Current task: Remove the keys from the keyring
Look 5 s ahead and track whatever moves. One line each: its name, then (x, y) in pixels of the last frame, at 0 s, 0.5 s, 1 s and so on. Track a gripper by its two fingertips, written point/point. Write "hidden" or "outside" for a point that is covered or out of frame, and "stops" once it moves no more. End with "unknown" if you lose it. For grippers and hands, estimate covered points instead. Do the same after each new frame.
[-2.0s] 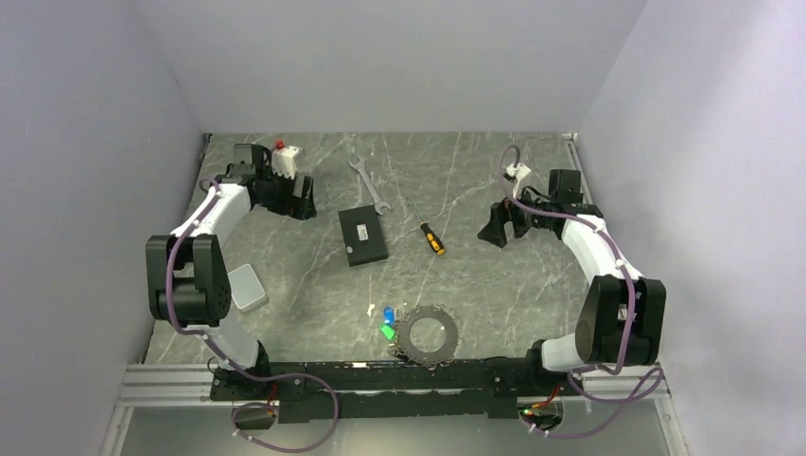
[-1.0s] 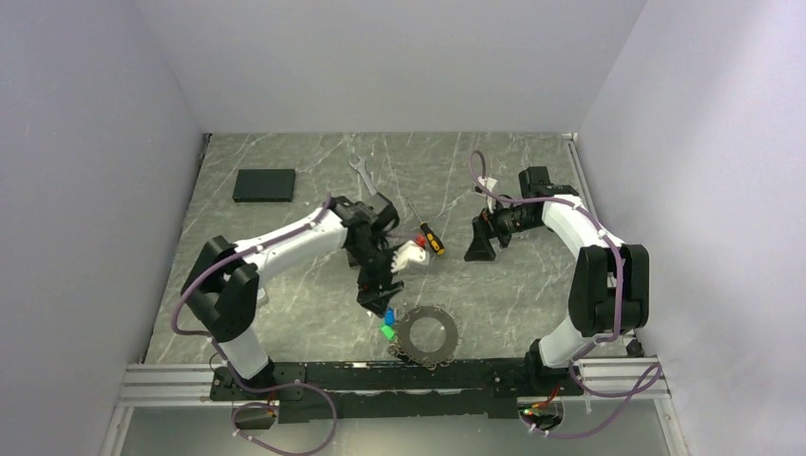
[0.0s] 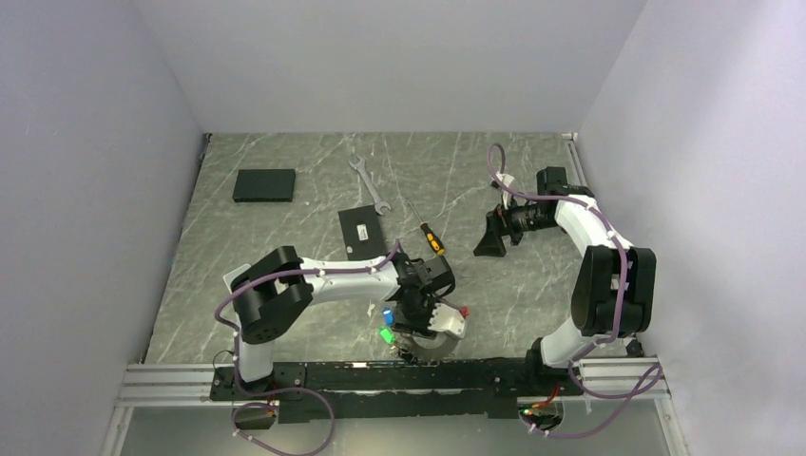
large flat metal keyring: (427, 334) (418, 289) (418, 288) (418, 288) (418, 288) (418, 288) (419, 282) (424, 265) (431, 227) (419, 208) (411, 201)
key with blue tag: (389, 317) (375, 296) (375, 296) (375, 296) (375, 296) (375, 296) (380, 294) (394, 286) (425, 246) (416, 233) (407, 236)
key with green tag: (388, 336) (390, 319) (390, 319) (390, 319) (390, 319) (390, 319) (392, 315) (400, 302) (433, 251) (421, 237) (412, 240)
key with black tag: (404, 354) (411, 314) (411, 314) (411, 314) (411, 314) (411, 314) (413, 313) (421, 307) (444, 255) (426, 238) (416, 241)
robot's left gripper: (411, 319)/(406, 334) (398, 276)/(398, 294) (424, 267)/(423, 285) (441, 265)/(437, 279) (442, 269)/(439, 281) (446, 275)/(445, 276) (445, 268)/(445, 268) (439, 242)/(439, 242) (437, 212)/(437, 212) (422, 184)/(422, 184) (415, 177)/(415, 177)
robot's right gripper: (475, 252)/(488, 236) (476, 251)/(489, 235) (478, 249)/(491, 234) (485, 245)/(500, 232) (485, 245)/(500, 232) (485, 243)/(500, 231) (483, 228)/(501, 218) (481, 206)/(503, 198) (459, 212)/(477, 195) (441, 206)/(456, 184) (413, 207)/(432, 183)

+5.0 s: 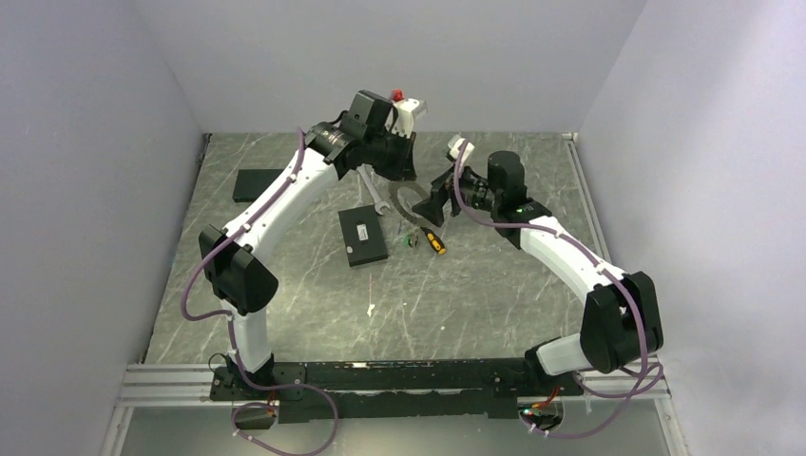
large flat metal keyring: (411, 202) (411, 195) (407, 198) (413, 194) (417, 183) (416, 184) (414, 184) (414, 184) (414, 184) (414, 184) (426, 179)
key with blue tag: (407, 237) (409, 222) (399, 224) (402, 223) (403, 216) (402, 217) (401, 219) (399, 218) (399, 219) (399, 219) (396, 209)
key with green tag: (412, 241) (417, 226) (408, 227) (413, 227) (412, 224) (414, 225) (405, 229) (411, 229) (410, 228) (408, 227) (419, 222)
key with black tag: (416, 242) (421, 228) (414, 228) (418, 228) (419, 223) (418, 225) (412, 227) (415, 228) (415, 230) (414, 230) (425, 223)
robot's left gripper: (415, 177)/(415, 177) (415, 174)/(415, 174) (403, 163)/(412, 166) (364, 147)/(384, 153) (352, 198)/(362, 205) (382, 198)/(385, 217) (394, 210)/(396, 224) (399, 215)/(400, 223) (401, 218)/(401, 219) (403, 218)/(403, 220) (399, 212)/(399, 212)
robot's right gripper: (413, 207)/(432, 183) (413, 206)/(419, 198) (412, 205)/(413, 203) (419, 202)/(420, 201) (423, 191)/(424, 190) (422, 192)/(422, 191) (421, 192)/(422, 192) (421, 192)/(422, 191) (421, 192)/(421, 191) (421, 191)/(421, 190) (432, 184)/(433, 184)

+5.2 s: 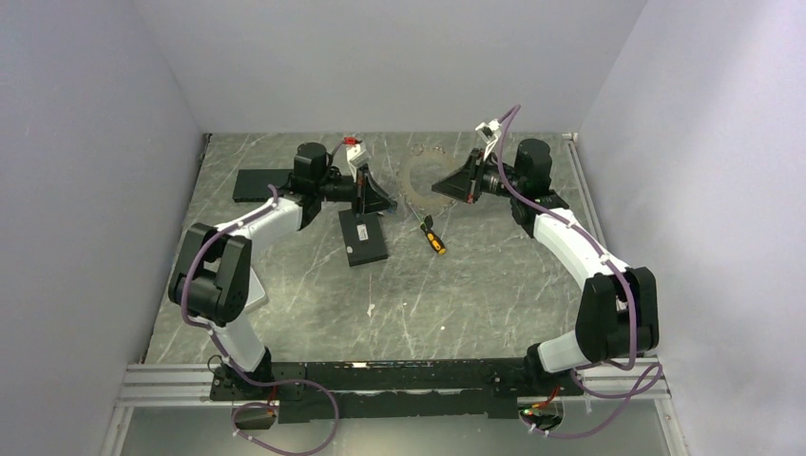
large flat metal keyring: (431, 176) (428, 189) (425, 203) (424, 231) (415, 257) (401, 272) stops
key with blue tag: (394, 204) (391, 213) (390, 222) (385, 247) (379, 259) stops
key with green tag: (424, 220) (418, 234) (411, 247) (416, 272) (395, 281) (372, 273) stops
key with black tag: (429, 220) (423, 232) (418, 243) (421, 272) (404, 281) (380, 273) hidden hidden hidden hidden hidden
robot's left gripper: (397, 206)/(397, 206) (394, 212)/(394, 212) (390, 220)/(390, 220) (392, 252)/(392, 252) (383, 255)/(383, 255) (381, 253)/(381, 253) (380, 254)/(380, 254) stops
robot's right gripper: (433, 185)/(434, 185) (430, 200)/(430, 200) (429, 210)/(430, 210) (431, 244)/(432, 243) (425, 267)/(430, 266) (426, 272)/(434, 271) (430, 247)/(437, 238) (407, 251)/(410, 244) (393, 250)/(396, 243) (387, 250)/(390, 242) (388, 255)/(390, 245)

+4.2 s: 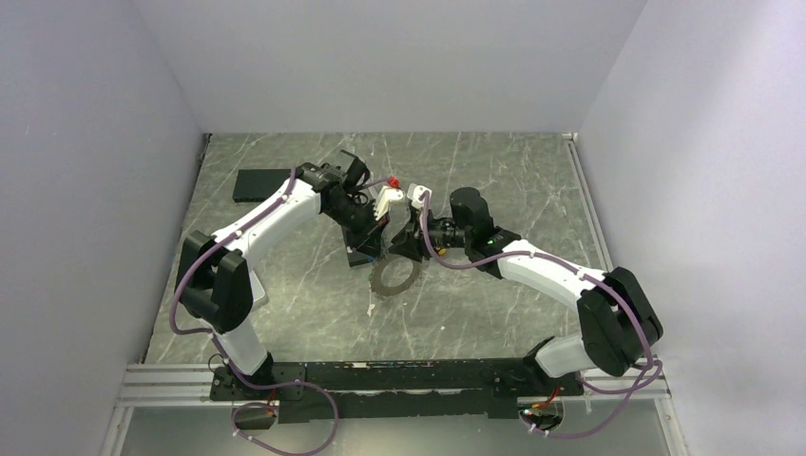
large flat metal keyring: (397, 272) (396, 272) (395, 272) (394, 262) (391, 237) (390, 246) (390, 250) (392, 245) (392, 244) (396, 244) (399, 244)
key with green tag: (375, 272) (375, 273) (374, 274) (372, 269) (368, 255) (373, 256) stops
robot's left gripper: (382, 258)/(382, 258) (382, 259)/(382, 259) (382, 260)/(382, 260) (382, 260)/(382, 260) (385, 247)/(385, 247) (386, 249)/(386, 249) (388, 249)/(388, 249) (385, 246)/(385, 246) (378, 242)/(378, 242) (377, 250)/(377, 250) (378, 252)/(378, 252)

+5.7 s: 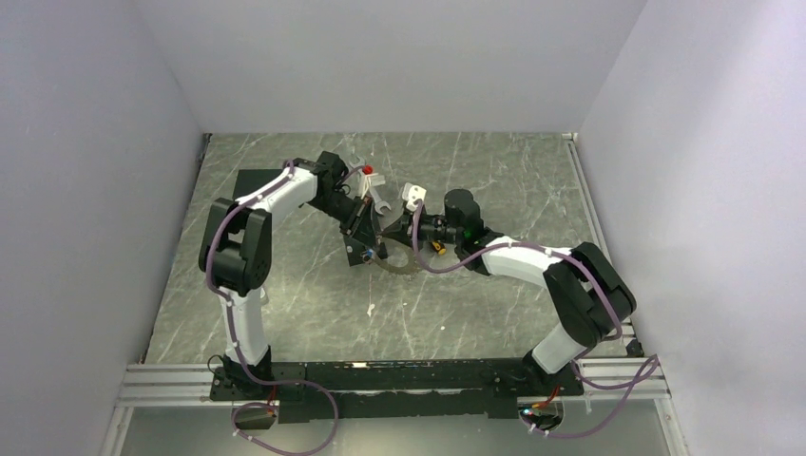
large flat metal keyring: (399, 249) (398, 253) (394, 264) (391, 266) (384, 266) (382, 268) (382, 268) (382, 268) (380, 268) stops
key with blue tag: (369, 253) (370, 249) (368, 249) (365, 249) (360, 247) (358, 250) (358, 251) (358, 251) (355, 250) (351, 249) (347, 248)
key with green tag: (379, 253) (379, 253) (379, 256) (379, 258) (373, 262) (354, 264) (354, 265) (355, 265) (356, 264) stops
robot's left gripper: (379, 250)/(379, 250) (382, 247)/(382, 247) (375, 246)/(375, 246) (371, 245)/(371, 245) (369, 244)/(369, 244) (368, 248)/(368, 248) (368, 248)/(368, 248) (369, 249)/(369, 249) (369, 249)/(369, 249) (358, 247)/(358, 247) (354, 248)/(354, 248)
robot's right gripper: (383, 232)/(383, 232) (385, 229)/(385, 229) (386, 236)/(387, 236) (386, 241)/(386, 240) (385, 241)/(385, 238) (388, 245)/(391, 236) (375, 250)/(376, 241) (373, 248)/(374, 239) (371, 247)/(371, 242) stops

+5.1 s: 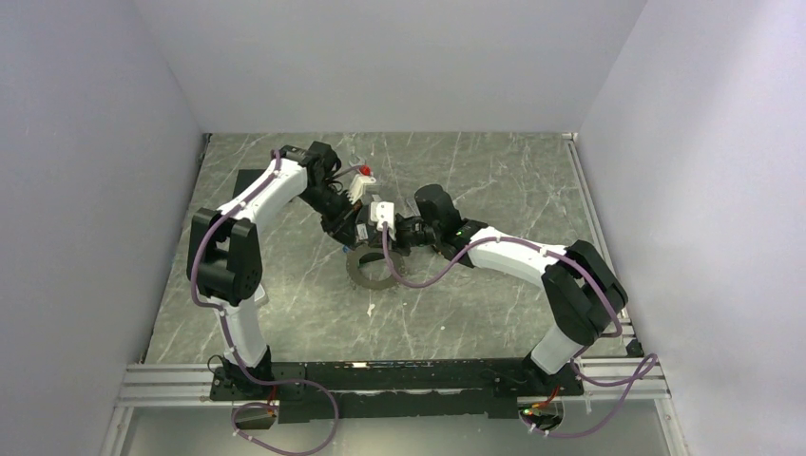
large flat metal keyring: (374, 265) (379, 265) (386, 279) (398, 292) (399, 291) (398, 290) (398, 288) (397, 289) (396, 289) (399, 285) (397, 276)
key with blue tag: (346, 248) (348, 252) (352, 266) (363, 281) (367, 277) (369, 275) (370, 269) (367, 269) (365, 272) (368, 274) (377, 267)
key with green tag: (361, 262) (363, 263) (358, 270) (364, 286) (366, 285) (370, 286) (374, 284) (374, 289) (374, 298) (382, 300) (389, 292)
key with black tag: (371, 258) (373, 257) hidden hidden hidden hidden hidden hidden (380, 300) (385, 305) (392, 296)
robot's left gripper: (354, 247)/(354, 247) (356, 247)/(356, 247) (360, 267)/(360, 267) (372, 280)/(372, 280) (376, 277)/(376, 277) (378, 273)/(378, 273) (377, 265)/(377, 265) (373, 263)/(373, 263) (373, 271)/(373, 271) (377, 274)/(377, 274) (386, 263)/(386, 263)
robot's right gripper: (370, 244)/(370, 244) (370, 245)/(370, 244) (374, 254)/(374, 254) (381, 268)/(381, 267) (382, 266)/(382, 266) (382, 267)/(382, 266) (384, 268)/(384, 267) (382, 263)/(382, 263) (382, 262)/(382, 261) (392, 257)/(394, 240) (405, 269)/(407, 252)

